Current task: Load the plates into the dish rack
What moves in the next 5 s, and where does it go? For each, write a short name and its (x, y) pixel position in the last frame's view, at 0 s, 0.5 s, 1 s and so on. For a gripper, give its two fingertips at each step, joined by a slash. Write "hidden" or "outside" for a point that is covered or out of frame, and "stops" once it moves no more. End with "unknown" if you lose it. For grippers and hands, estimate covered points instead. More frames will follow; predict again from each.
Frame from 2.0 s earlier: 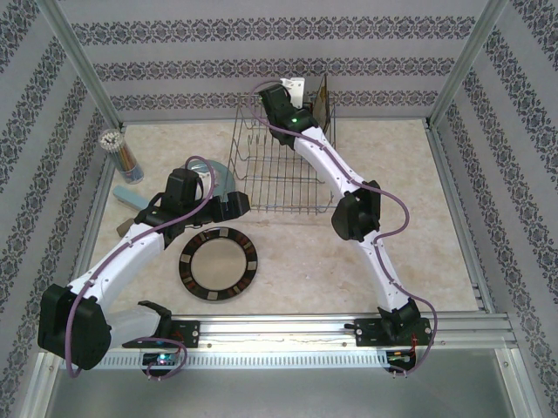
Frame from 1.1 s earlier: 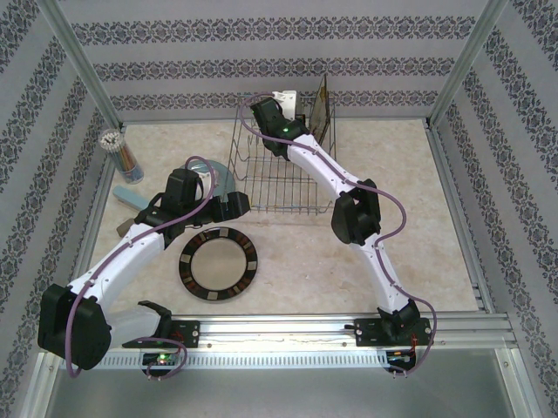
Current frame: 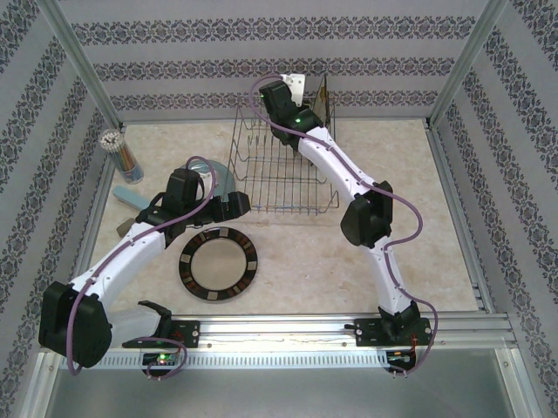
robot's left gripper: (227, 210)/(249, 204) (223, 207)/(246, 200) (189, 192)/(218, 181) (143, 234)/(171, 213) (160, 264)/(184, 240) (170, 265)/(192, 243) (177, 257)/(197, 236) (174, 257)/(195, 237) (173, 261)/(195, 241) (177, 260)/(198, 240) (180, 258)/(200, 238)
robot's right gripper: (294, 104)/(303, 105) (296, 99)/(331, 103) (322, 142)/(356, 147) (311, 193)/(337, 196) (286, 240)/(310, 239) (269, 249)/(289, 250) (253, 258)/(271, 259) (245, 255)/(263, 257) (239, 256)/(256, 258) stops

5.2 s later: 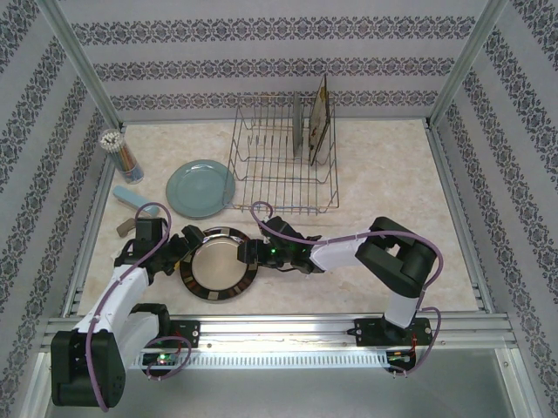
cream plate with dark striped rim: (219, 264) (217, 264) (214, 262) (217, 262) (222, 262) (225, 263) (219, 257) (221, 238) (232, 205) (243, 183) (255, 160)
robot's left gripper: (181, 258)/(201, 237) (181, 257)/(200, 237) (175, 258)/(196, 237) (178, 254)/(199, 234) (175, 246)/(196, 226) (173, 242)/(194, 222) (171, 238)/(193, 219) (168, 230)/(191, 211) (171, 220)/(194, 201) (176, 206)/(198, 188) (184, 197)/(205, 180)
robot's right gripper: (238, 255)/(252, 258) (242, 256)/(250, 258) (242, 255)/(244, 255) (245, 253)/(246, 253) (254, 251)/(254, 251) (254, 251)/(254, 251) (248, 243)/(248, 243) (246, 228)/(246, 228) (263, 186)/(263, 186) (279, 154)/(279, 154) (287, 147)/(287, 147)

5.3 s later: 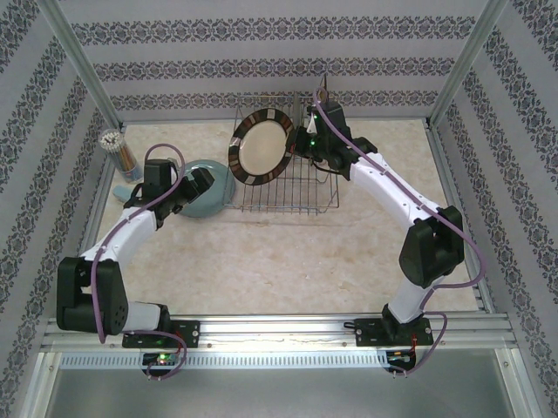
cream plate with dark striped rim: (262, 146) (270, 144) (279, 141) (276, 132) (275, 129) (276, 118) (273, 114) (277, 113) (278, 115) stops
robot's left gripper: (189, 195)/(210, 179) (196, 189)/(217, 173) (200, 186)/(222, 171) (206, 187)/(228, 174) stops
robot's right gripper: (289, 141)/(289, 141) (296, 139)/(296, 139) (300, 137)/(300, 137) (296, 128)/(296, 128) (288, 125)/(289, 125) (286, 114)/(286, 114) (279, 109)/(279, 109) (280, 105)/(280, 105) (278, 109)/(278, 109) stops

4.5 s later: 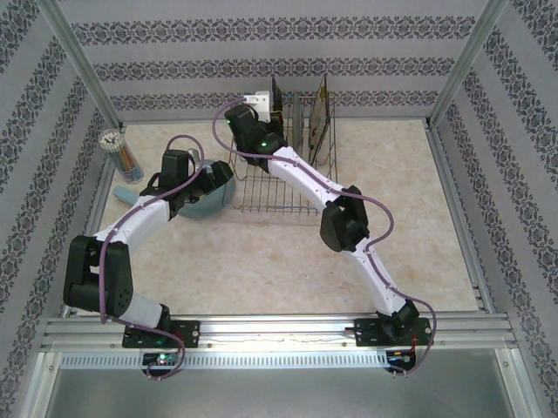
cream plate with dark striped rim: (277, 117) (278, 118) (278, 118) (274, 120) (269, 124) stops
robot's left gripper: (208, 186)/(229, 172) (208, 188)/(230, 174) (209, 189)/(230, 175) (210, 189)/(231, 175) (210, 189)/(231, 175) (210, 189)/(231, 175) (210, 189)/(231, 175) (208, 188)/(229, 174) (210, 187)/(234, 175) (219, 190)/(244, 181) (225, 194)/(251, 185)
robot's right gripper: (278, 113)/(278, 113) (279, 113)/(279, 113) (278, 115)/(278, 115) (271, 117)/(275, 117) (266, 118)/(272, 119) (267, 119)/(274, 121) (271, 117)/(281, 119) (289, 97)/(324, 105) (332, 156)/(364, 166) (348, 178)/(378, 191) (345, 184)/(375, 197)

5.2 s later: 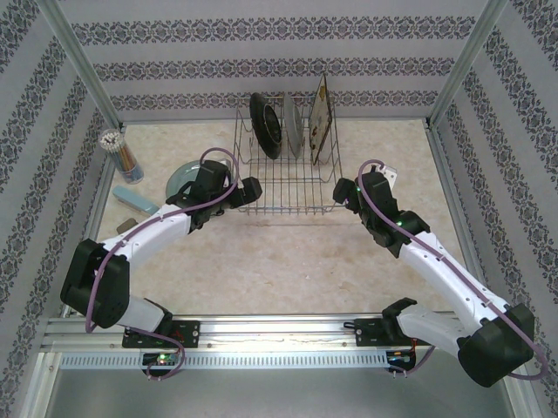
robot's left gripper: (231, 197)/(257, 188) (238, 201)/(264, 192) (220, 188)/(248, 181) (179, 196)/(204, 178) (174, 215)/(192, 191) (185, 215)/(198, 192) (187, 214)/(198, 191) (186, 220)/(197, 197) (187, 219)/(198, 196) (188, 215)/(199, 192) (190, 212)/(200, 192)
robot's right gripper: (344, 185)/(374, 198) (334, 183)/(367, 191) (323, 183)/(356, 188) (317, 184)/(349, 190) (315, 184)/(346, 190) (317, 184)/(348, 191) (320, 186)/(350, 193) stops

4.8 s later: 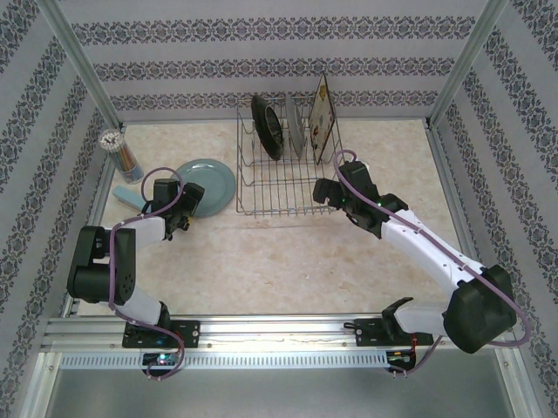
large teal plate: (201, 187) (205, 183) (207, 179) (208, 178) (209, 172) (209, 173) (211, 185) (207, 202) (203, 208) (201, 212) (194, 208)
robot's left gripper: (190, 213)/(200, 192) (193, 209)/(200, 192) (194, 203)/(197, 193) (194, 202)/(197, 196) (195, 192)/(195, 191) (192, 188)/(193, 188) (190, 197)/(191, 197) (183, 213)/(184, 212) (180, 213)/(180, 213) (177, 214)/(177, 213) (172, 208)/(172, 207)
robot's right gripper: (322, 188)/(352, 196) (321, 190)/(351, 198) (321, 190)/(350, 198) (321, 190)/(351, 198) (322, 190)/(352, 198) (322, 188)/(352, 196) (321, 191)/(350, 199) (310, 194)/(338, 200) (296, 202)/(323, 205) (276, 205)/(303, 206) (268, 205)/(295, 205)

